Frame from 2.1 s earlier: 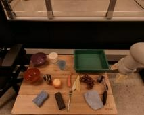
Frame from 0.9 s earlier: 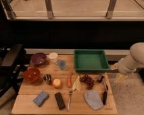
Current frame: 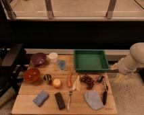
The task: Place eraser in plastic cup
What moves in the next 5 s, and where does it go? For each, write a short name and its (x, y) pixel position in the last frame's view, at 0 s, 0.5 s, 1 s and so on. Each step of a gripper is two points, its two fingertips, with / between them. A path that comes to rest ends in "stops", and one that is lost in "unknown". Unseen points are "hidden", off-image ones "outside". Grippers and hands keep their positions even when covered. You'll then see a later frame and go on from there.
robot's right gripper: (117, 83)/(112, 68) (116, 84)/(111, 69) (109, 93)/(102, 79) (100, 99)/(91, 84) (93, 104)/(80, 93) (91, 106)/(77, 97) (85, 105)/(71, 98) (74, 103)/(60, 98) (66, 103)/(52, 99) (63, 105)/(49, 101) (62, 106)/(48, 103)

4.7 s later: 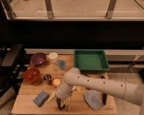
black rectangular eraser: (60, 101) (60, 101) (60, 101) (60, 101) (60, 100) (61, 98) (63, 95) (66, 90) (71, 82) (72, 76) (71, 72)
robot's right gripper: (62, 106)/(48, 102) (63, 105)/(49, 102) (65, 103)/(51, 100) (67, 102)/(54, 100) (68, 105)/(55, 102) (63, 105)/(60, 104) (63, 103)/(62, 103) (68, 93)/(68, 92) (74, 82)/(74, 81) (74, 76)/(74, 75) (74, 75)/(73, 75)

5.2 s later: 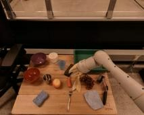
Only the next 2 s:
black rectangular eraser: (69, 70) (64, 67) (63, 65) (62, 64) (61, 62)
robot's right gripper: (71, 73)/(70, 72) (66, 70)/(65, 70) (62, 67)/(62, 66) (62, 66)/(60, 64) (66, 68)/(58, 60)

